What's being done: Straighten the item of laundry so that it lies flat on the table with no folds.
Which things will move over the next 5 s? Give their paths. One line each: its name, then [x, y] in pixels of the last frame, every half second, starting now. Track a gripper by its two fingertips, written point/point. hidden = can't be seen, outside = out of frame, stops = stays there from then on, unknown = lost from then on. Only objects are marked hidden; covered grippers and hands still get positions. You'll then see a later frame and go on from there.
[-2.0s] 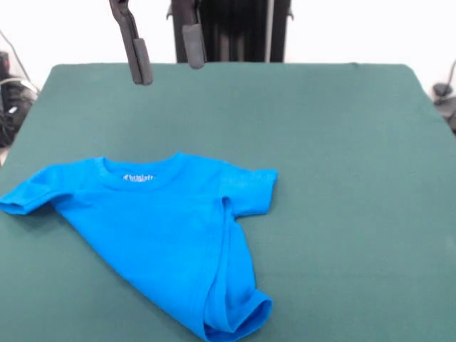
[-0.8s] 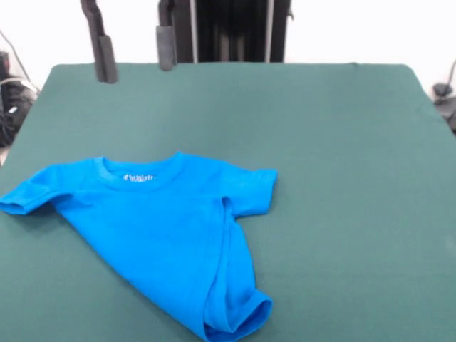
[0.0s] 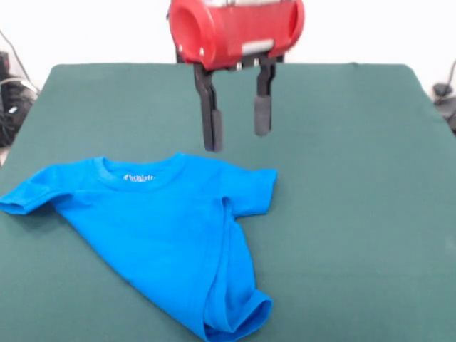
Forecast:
gripper: [260, 133]/[224, 145] [242, 183]/[209, 195] [231, 215]/[199, 228] [232, 225]/[202, 238] [240, 205]/[212, 217] [240, 187]/[213, 198] [223, 197]/[194, 206] [215, 204]/[187, 212] [225, 194]/[199, 203] [236, 188]/[212, 197] [249, 194]/[225, 204]

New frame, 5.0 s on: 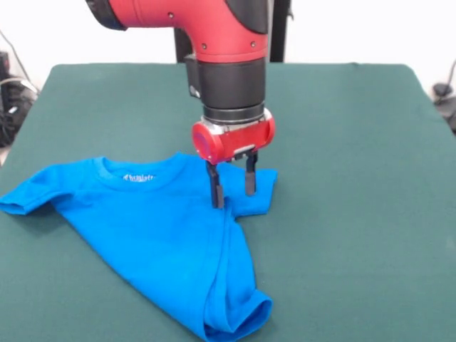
gripper: [249, 194]/[225, 203] [258, 204]/[235, 214] [256, 205]/[234, 215] [255, 204]/[232, 214] [240, 199]/[216, 208] [222, 196]/[196, 203] [223, 196]/[196, 204] [223, 197]/[197, 205] [231, 201]/[206, 209] [236, 203]/[212, 212] [236, 203]/[212, 212]

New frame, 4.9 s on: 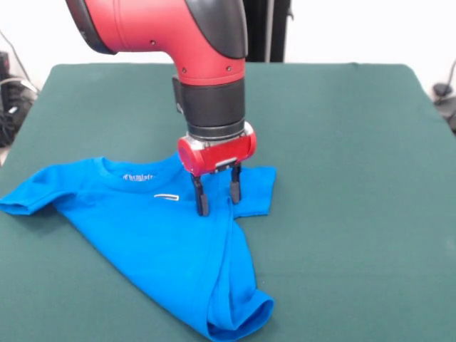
gripper: [236, 203]/[212, 212] [235, 203]/[212, 212] [235, 203]/[212, 212] [222, 208]/[222, 208] [222, 208]/[222, 208] [233, 203]/[209, 212] [234, 204]/[210, 212] [236, 204]/[213, 213] [242, 204]/[219, 213] [237, 206]/[224, 211] [229, 207]/[229, 207]

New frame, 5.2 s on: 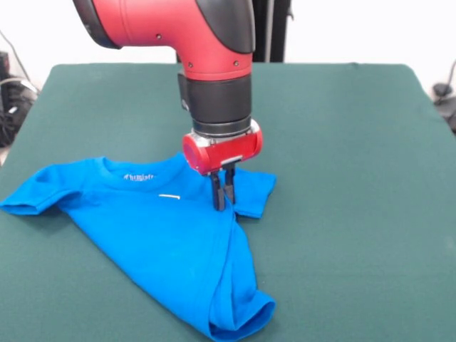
gripper: [229, 207]/[229, 207] [231, 206]/[227, 207] [241, 202]/[217, 211] [241, 202]/[217, 211] [239, 201]/[214, 209] [224, 204]/[223, 204] [223, 204]/[223, 204] [223, 204]/[223, 204] [220, 200]/[220, 200] [177, 189]/[177, 189] [129, 192]/[129, 192]

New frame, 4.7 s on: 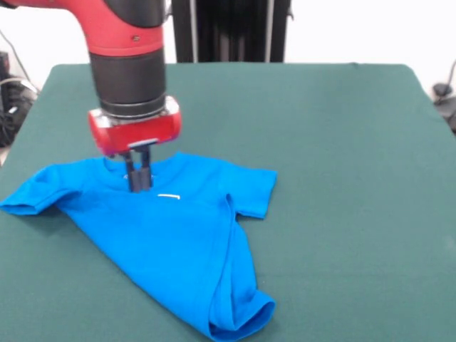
gripper: [152, 189]/[152, 189] [141, 189]/[109, 196] [147, 190]/[115, 197] [155, 189]/[124, 197] [185, 183]/[156, 191] [201, 180]/[174, 189] [204, 184]/[177, 192] [205, 187]/[178, 195] [207, 190]/[179, 198] [215, 191]/[189, 200] [235, 186]/[210, 195]

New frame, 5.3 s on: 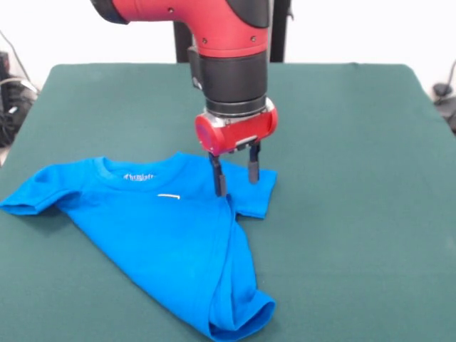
gripper: [252, 183]/[229, 193] [254, 183]/[231, 193] [251, 183]/[228, 193] [256, 187]/[233, 196] [257, 191]/[235, 201] [257, 191]/[235, 201] [257, 190]/[235, 200] [249, 188]/[225, 197] [243, 187]/[218, 196] [239, 193]/[213, 201] [238, 194]/[212, 203]

